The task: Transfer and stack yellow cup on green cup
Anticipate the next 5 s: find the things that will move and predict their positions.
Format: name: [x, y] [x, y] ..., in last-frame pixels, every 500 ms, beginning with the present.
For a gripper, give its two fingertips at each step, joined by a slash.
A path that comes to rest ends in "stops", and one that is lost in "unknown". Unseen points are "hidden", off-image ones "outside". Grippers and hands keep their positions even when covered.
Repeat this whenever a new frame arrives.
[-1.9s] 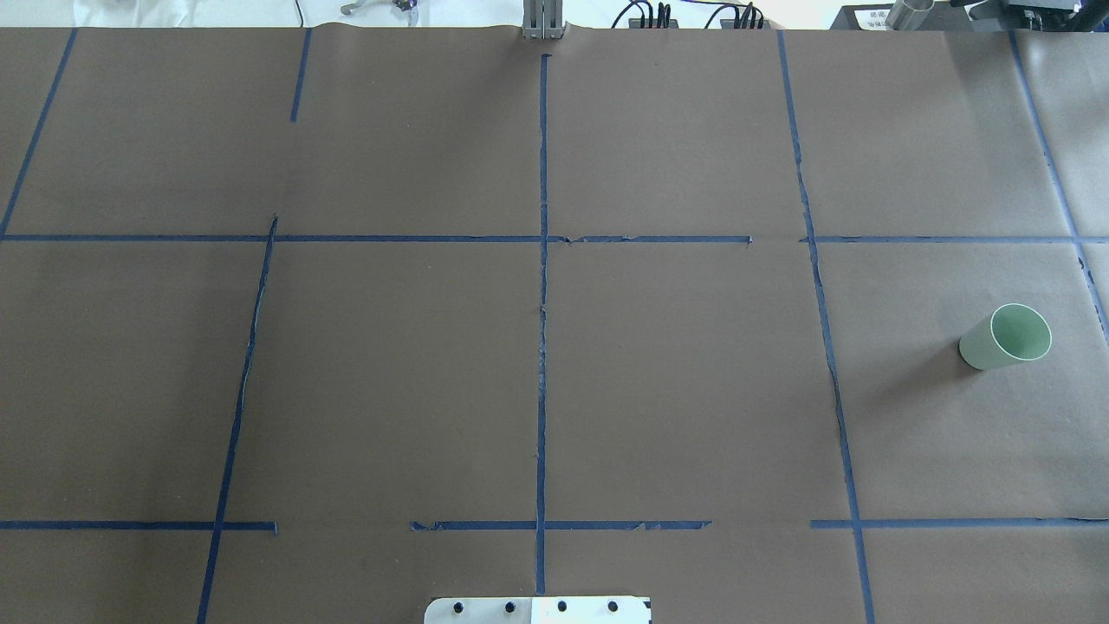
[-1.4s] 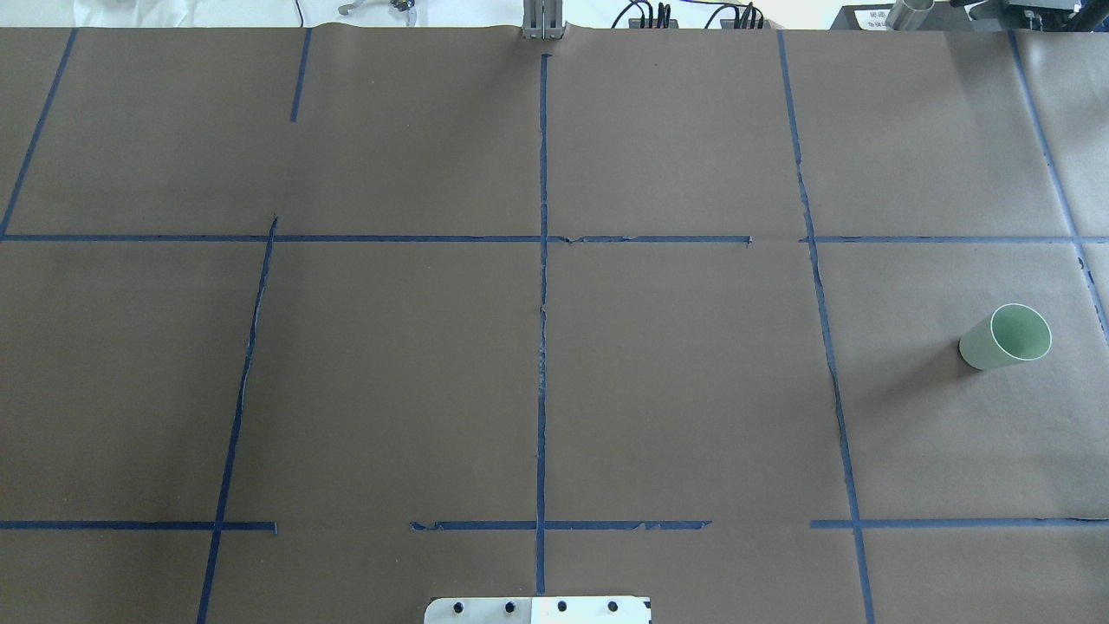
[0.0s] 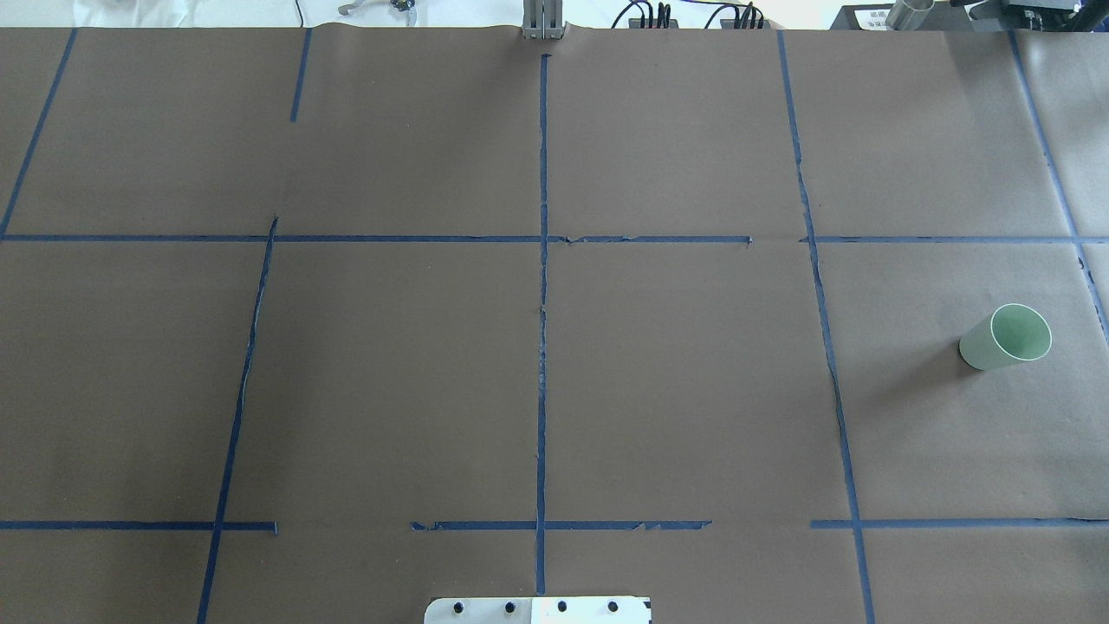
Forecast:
robot's left gripper: outside outside outside/[30, 316] outside/[65, 348] outside/[18, 371] outside outside outside outside outside outside

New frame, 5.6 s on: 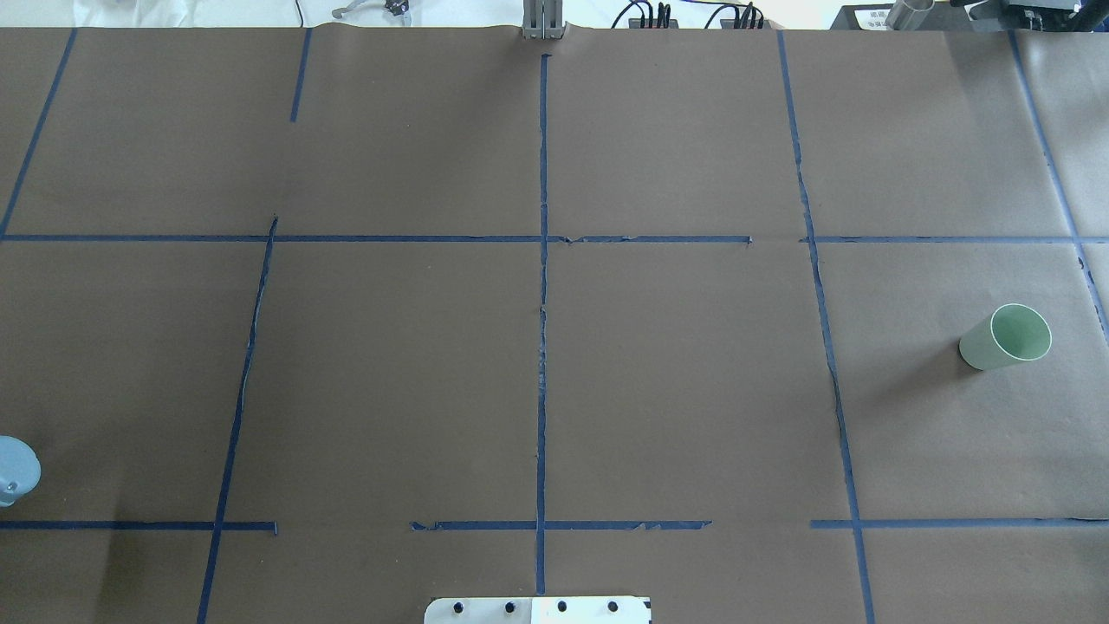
yellow cup: hidden hidden hidden hidden [83, 173] [229, 161] [363, 180] [453, 237] [493, 277] [514, 297] [523, 320]
robot's left gripper: outside outside outside outside [58, 198]/[111, 180] [212, 149]/[264, 146] [357, 186]/[404, 196] [448, 234]/[491, 257] [487, 266]/[530, 296] [508, 287]/[550, 320] [518, 313]/[560, 347]
robot's right gripper: outside outside outside outside [1072, 251]/outside [969, 208]/[1021, 191] [845, 175]/[905, 167] [742, 181]/[806, 183] [649, 233]/[717, 240] [589, 299]/[659, 305] [564, 295]/[635, 303]

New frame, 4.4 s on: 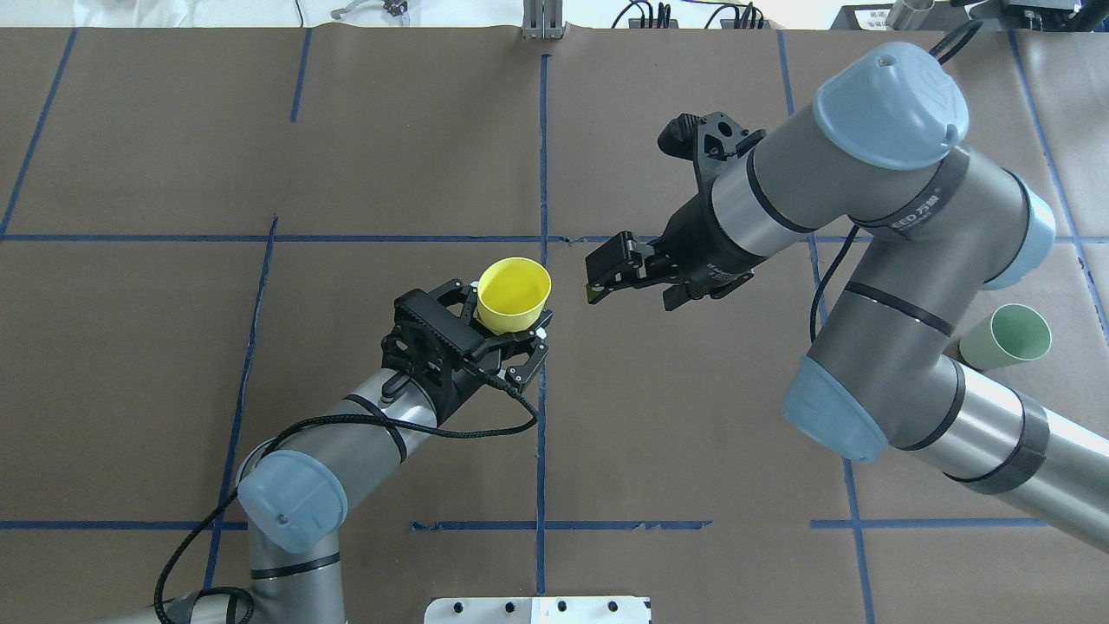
yellow cup: [513, 295] [521, 318] [534, 334] [539, 342] [539, 341] [541, 340] [544, 342] [565, 324] [604, 287] [794, 233] [981, 253]
robot's left gripper: [506, 285]/[549, 317] [517, 310]/[559, 344] [530, 323]/[571, 359] [532, 325]/[573, 361] [533, 325]/[574, 361] [533, 325]/[574, 361] [535, 322]/[581, 362] [528, 319]/[587, 369] stops
robot's right gripper: [594, 298]/[663, 304] [566, 296]/[636, 303] [558, 297]/[628, 306] [543, 320]/[614, 329] [540, 343]/[599, 349] [556, 353]/[575, 355] [565, 354]/[571, 355] [572, 348]/[575, 349] [631, 296]/[634, 297] [797, 238]/[800, 240] [997, 251]/[1000, 252]

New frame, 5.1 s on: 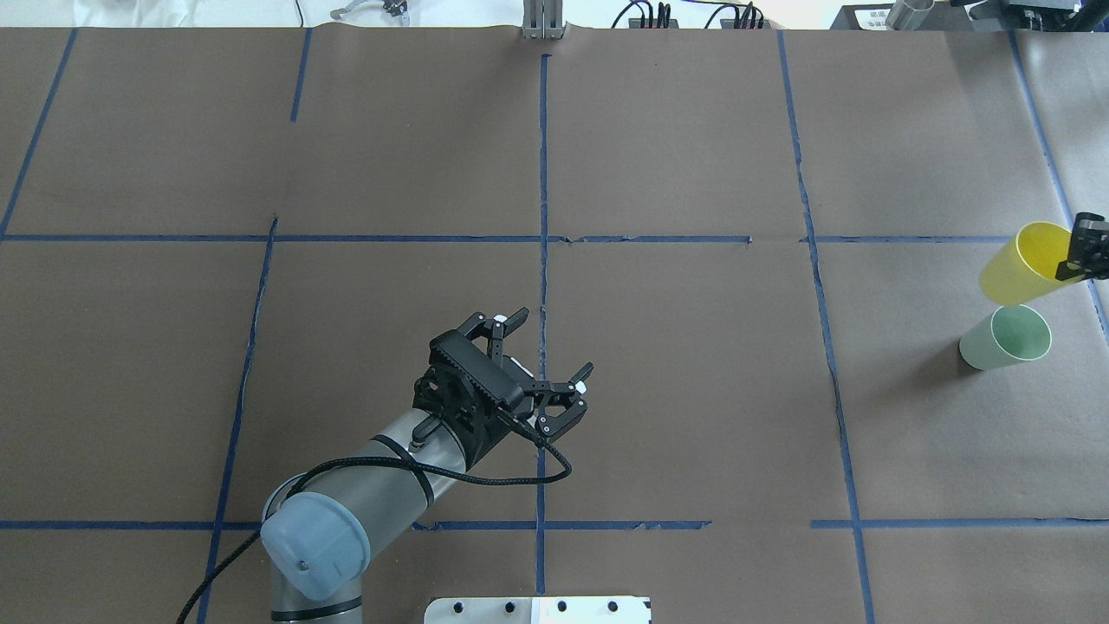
yellow cup: [1026, 263] [1040, 281] [1055, 299] [1050, 308] [1039, 318] [1021, 331] stops
robot's left gripper: [530, 318]/[588, 368] [531, 315]/[591, 365] [531, 316]/[591, 365] [532, 316]/[592, 365] [532, 316]/[592, 365] [537, 313]/[598, 363] [507, 259]/[567, 305] [452, 208]/[510, 244] [357, 185]/[415, 214] [192, 170]/[250, 187] outside/[55, 185]
robot's right gripper: [1040, 266]/[1043, 268] [1090, 302]/[1093, 303] [1088, 310]/[1091, 311] [1076, 319]/[1079, 320] [1077, 323]/[1080, 324] [1069, 321]/[1093, 329] [1049, 306]/outside [1044, 301]/outside [1070, 291]/outside outside outside

